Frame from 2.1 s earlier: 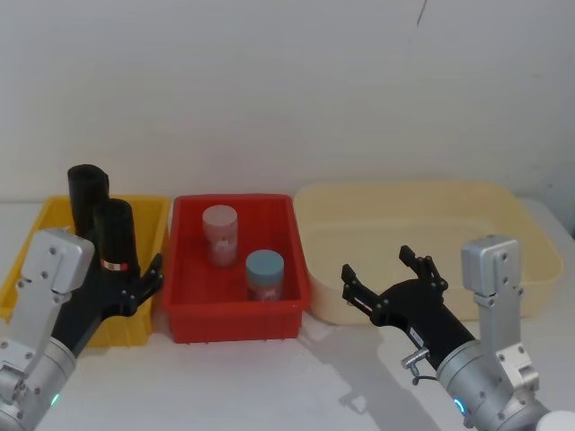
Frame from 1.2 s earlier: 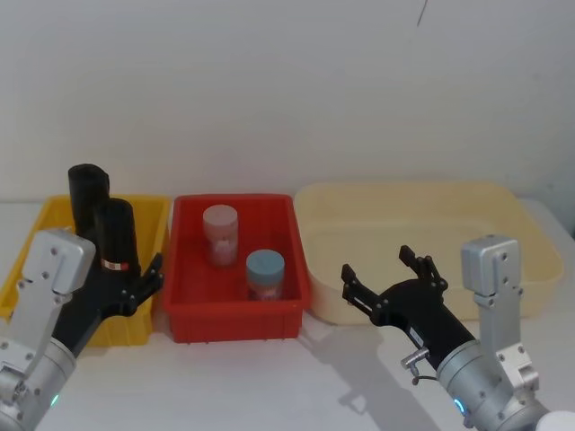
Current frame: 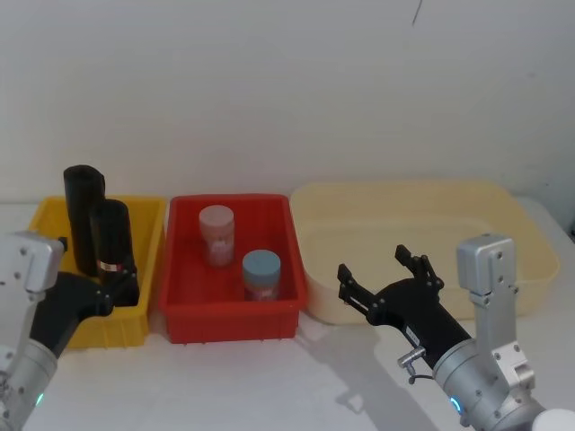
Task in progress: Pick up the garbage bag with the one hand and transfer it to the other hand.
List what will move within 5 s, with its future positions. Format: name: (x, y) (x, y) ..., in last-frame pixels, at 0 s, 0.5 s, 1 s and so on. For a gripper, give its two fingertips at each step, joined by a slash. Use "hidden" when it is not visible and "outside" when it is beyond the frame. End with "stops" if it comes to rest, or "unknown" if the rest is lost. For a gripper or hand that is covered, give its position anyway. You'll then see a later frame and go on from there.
black garbage bag roll: (116, 252) (116, 252) (116, 252) (121, 226) (126, 200) (143, 179) (208, 179) (260, 184) (285, 193) (292, 195) (293, 196)
robot's left gripper: (72, 237)/(135, 256) (86, 226)/(146, 244) (96, 215)/(149, 230) (103, 212)/(134, 220) (104, 175)/(129, 182) (138, 127)/(161, 137) (206, 118)/(226, 131) (266, 137)/(284, 150) (289, 144)/(306, 157) (295, 147)/(312, 159) (297, 147)/(314, 160)
robot's right gripper: (342, 265)/(397, 245) (342, 265)/(397, 245) (342, 264)/(397, 245) (342, 265)/(397, 245) (342, 265)/(397, 245) (342, 265)/(397, 245) (342, 265)/(397, 245) (342, 265)/(397, 245) (342, 265)/(397, 245) (331, 259)/(388, 236) (307, 258)/(365, 230)

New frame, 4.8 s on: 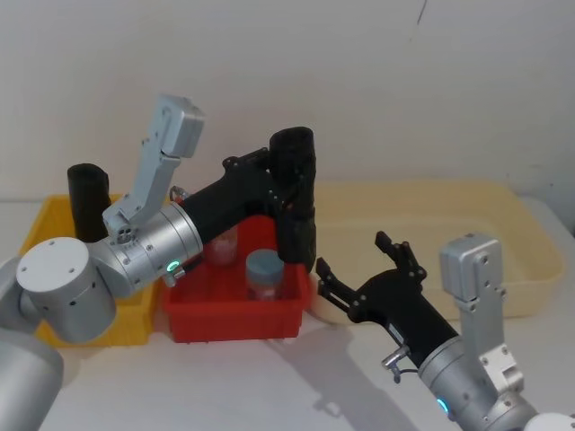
black garbage bag roll: (294, 196) (292, 196) (291, 196) (291, 196) (291, 196) (291, 196) (291, 196) (301, 187) (330, 173) (376, 197) (422, 221)
robot's left gripper: (297, 147)/(314, 159) (298, 147)/(315, 160) (298, 147)/(315, 160) (298, 147)/(315, 160) (298, 147)/(315, 160) (298, 147)/(315, 160) (298, 147)/(315, 160) (292, 142)/(323, 165) (285, 138)/(329, 170) stops
robot's right gripper: (316, 258)/(373, 231) (294, 259)/(351, 229) (279, 252)/(335, 223) (265, 242)/(320, 214) (249, 230)/(303, 203) (250, 219)/(297, 197) (267, 209)/(298, 197) (274, 201)/(305, 191) (303, 187)/(333, 180) (354, 176)/(384, 175) (416, 170)/(453, 174)

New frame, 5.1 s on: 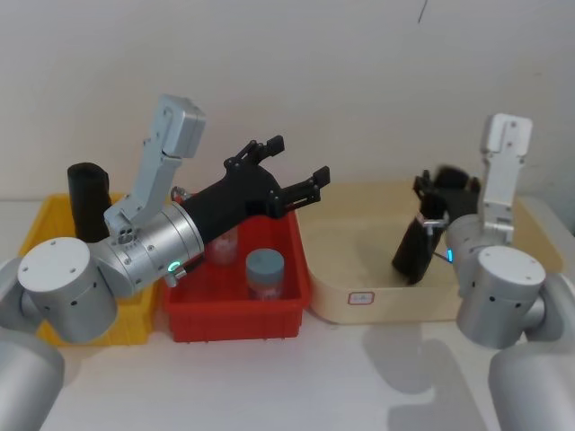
black garbage bag roll: (431, 225) (450, 246) (469, 266) (473, 270) stops
robot's left gripper: (285, 138)/(329, 170) (285, 138)/(329, 170) (275, 136)/(321, 168) (234, 125)/(287, 159) (167, 124)/(230, 157) (88, 147)/(161, 173) (50, 159)/(128, 182) (38, 164)/(118, 185) (35, 165)/(115, 186) stops
robot's right gripper: (426, 170)/(469, 175) (472, 158)/(532, 164) (475, 137)/(540, 136) (426, 148)/(489, 139) (357, 183)/(416, 165) (289, 225)/(344, 199) (248, 259)/(300, 228) (241, 275)/(291, 242) (237, 280)/(285, 248) (234, 273)/(283, 245) (237, 269)/(285, 243)

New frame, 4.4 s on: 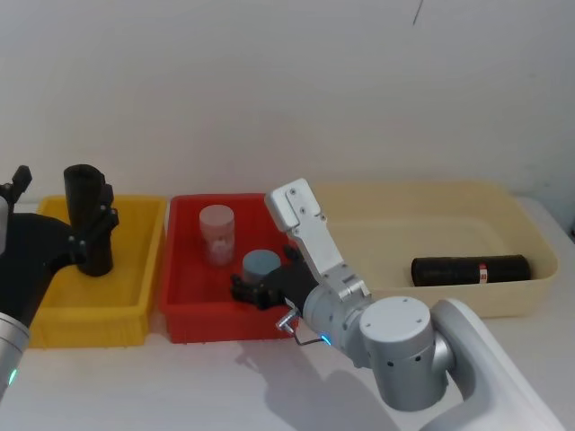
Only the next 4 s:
small jar with blue lid: (263, 277) (267, 270) (272, 264) (277, 246) (288, 177) (341, 156) (356, 199) (356, 217) (356, 227)
robot's right gripper: (234, 275)/(283, 246) (236, 268)/(285, 243) (245, 262)/(281, 244) (248, 236)/(282, 221) (264, 156)/(301, 144) (317, 134)/(354, 123) (330, 181)/(365, 168) (323, 212)/(372, 189) (328, 194)/(381, 174)

